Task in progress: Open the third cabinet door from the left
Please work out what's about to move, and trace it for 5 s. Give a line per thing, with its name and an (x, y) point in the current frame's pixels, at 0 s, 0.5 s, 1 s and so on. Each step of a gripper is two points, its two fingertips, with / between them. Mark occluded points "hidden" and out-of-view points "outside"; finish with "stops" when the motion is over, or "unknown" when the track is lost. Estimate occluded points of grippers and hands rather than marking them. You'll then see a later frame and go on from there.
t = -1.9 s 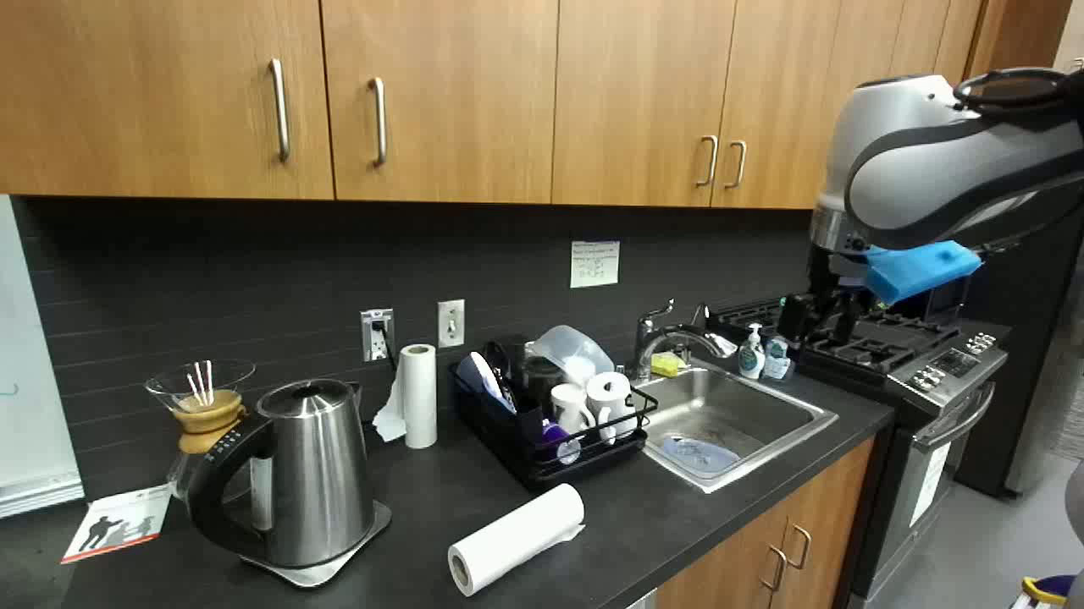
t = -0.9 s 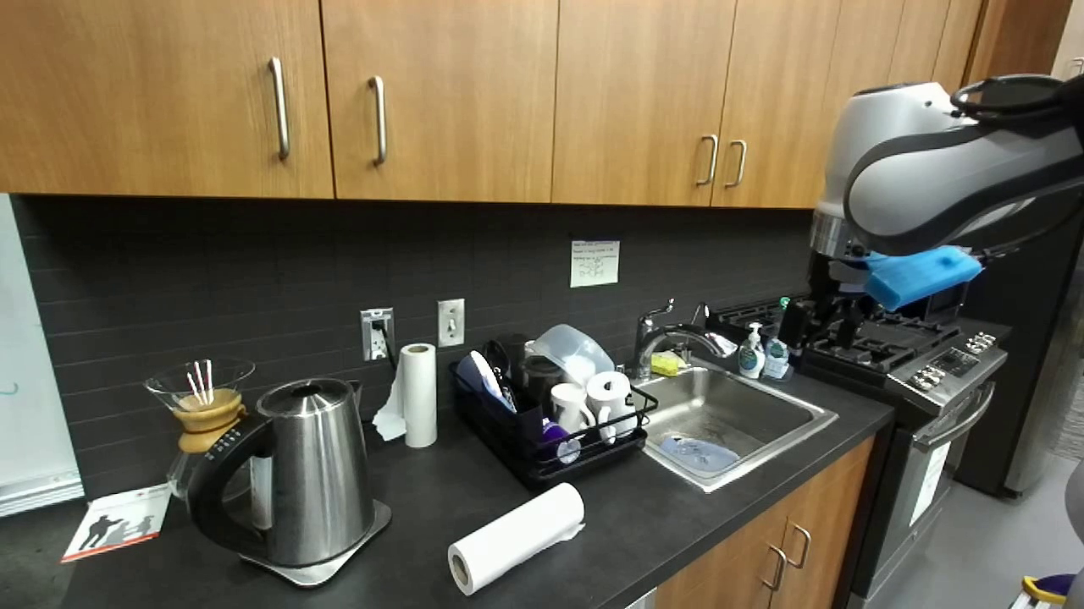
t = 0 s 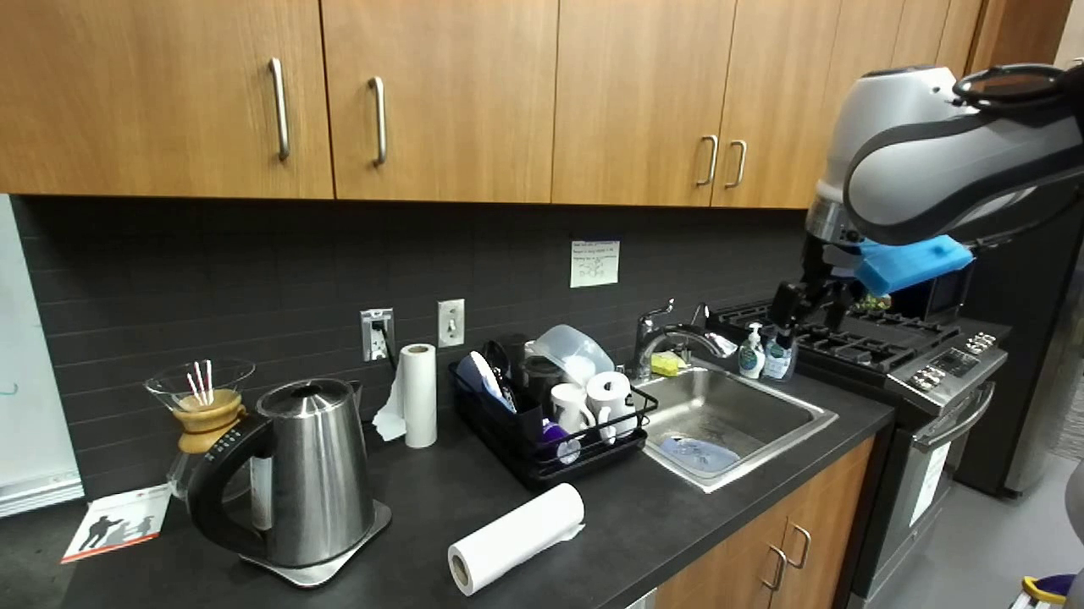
gripper: (827, 333)/(783, 349) (802, 289)/(754, 297) (808, 241)/(756, 243) (812, 215)/(759, 217) (822, 179)/(769, 183) (804, 169)/(756, 175) (763, 196)/(720, 198) (761, 196)/(718, 198) (761, 196)/(718, 198) (776, 174)/(733, 176) (753, 143)/(731, 145)

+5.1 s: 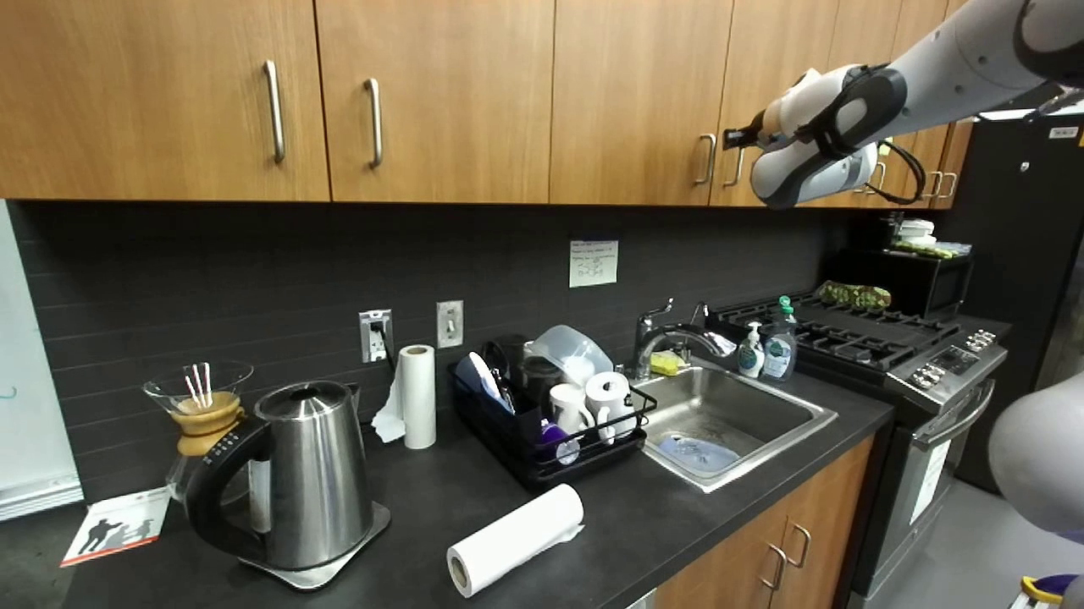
gripper: (740, 147)/(724, 148) (716, 152)/(716, 152) (716, 152)/(716, 152) (714, 161)/(714, 161) (722, 157)/(721, 157) (735, 157)/(717, 158) (720, 159)/(710, 160) (716, 160)/(715, 160) (727, 160)/(726, 160) (717, 153)/(717, 153) (677, 132)/(677, 132)

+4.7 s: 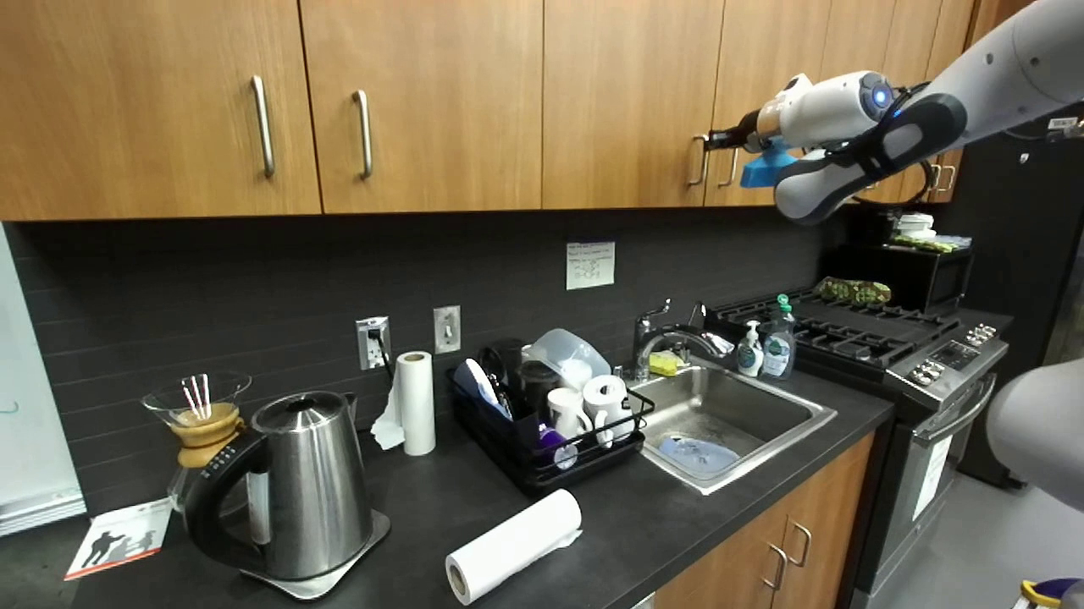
gripper: (708, 145)/(707, 145) (661, 131)/(660, 131) (659, 128)/(651, 128) (639, 128)/(605, 125) (648, 127)/(613, 125) (652, 126)/(613, 124) (675, 131)/(629, 127) (728, 155)/(682, 154) (744, 132)/(698, 133) (753, 115)/(712, 120) (751, 143)/(715, 147)

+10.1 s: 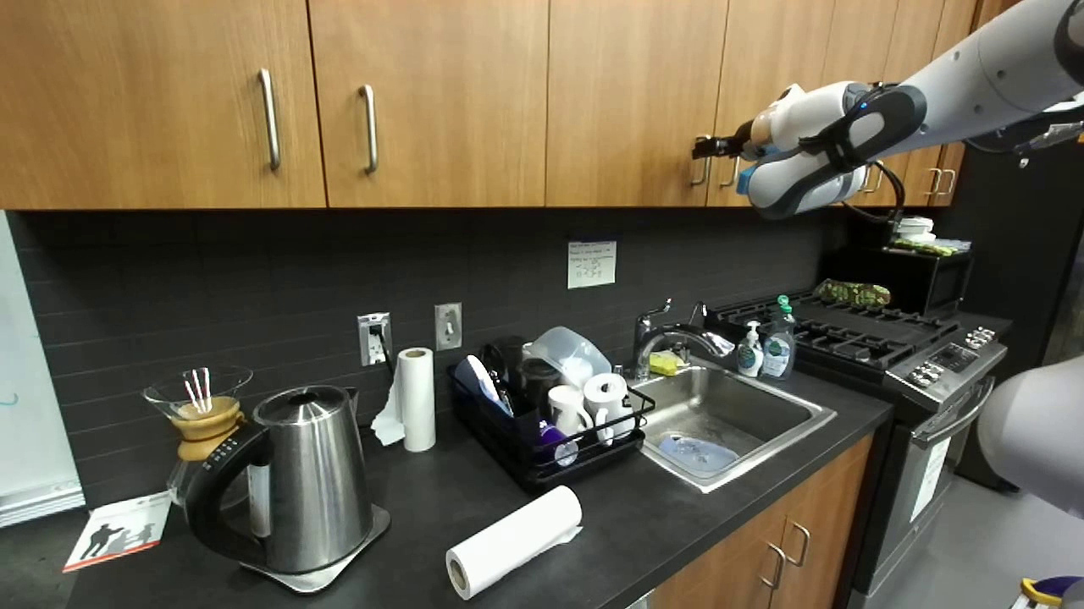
gripper: (729, 153)/(696, 154) (733, 149)/(699, 150) (733, 140)/(700, 138) (720, 143)/(699, 141) (705, 143)/(699, 143) stops

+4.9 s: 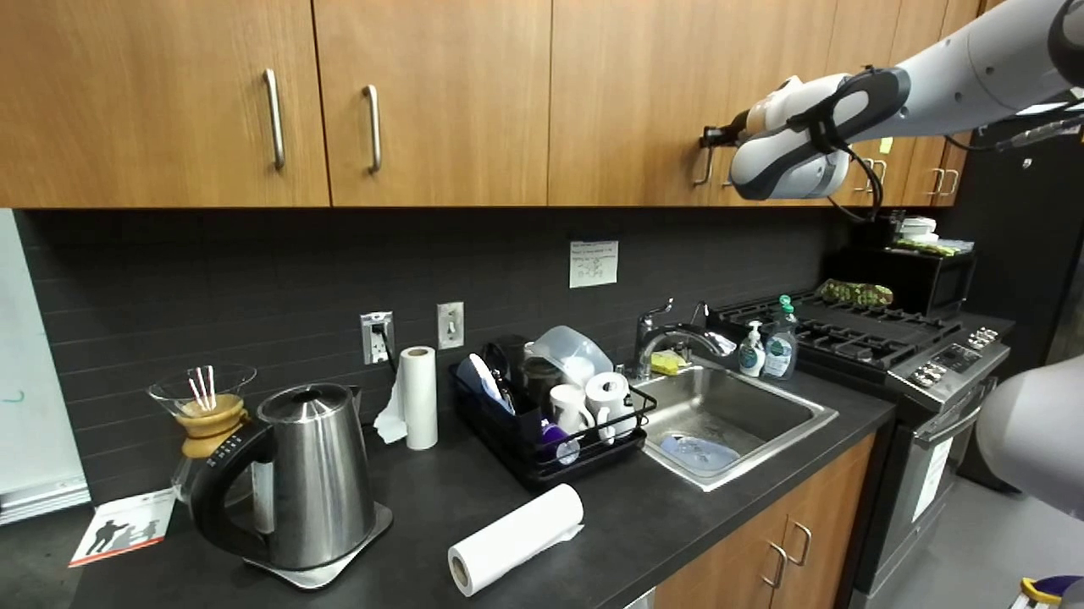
wooden cabinet door with metal handle: (639, 100) (640, 100) (640, 100) (640, 100) (645, 100) (662, 101) (676, 102) (677, 102) (671, 101) (654, 100) (642, 100)
gripper: (709, 144)/(703, 144) (714, 144)/(708, 144) (717, 146)/(711, 145) (718, 146)/(711, 145) (722, 144)/(715, 143) (755, 143)/(747, 142) (789, 139)/(780, 137) (815, 163)/(781, 155) (835, 178)/(774, 165) (825, 167)/(762, 157) (782, 151)/(717, 145)

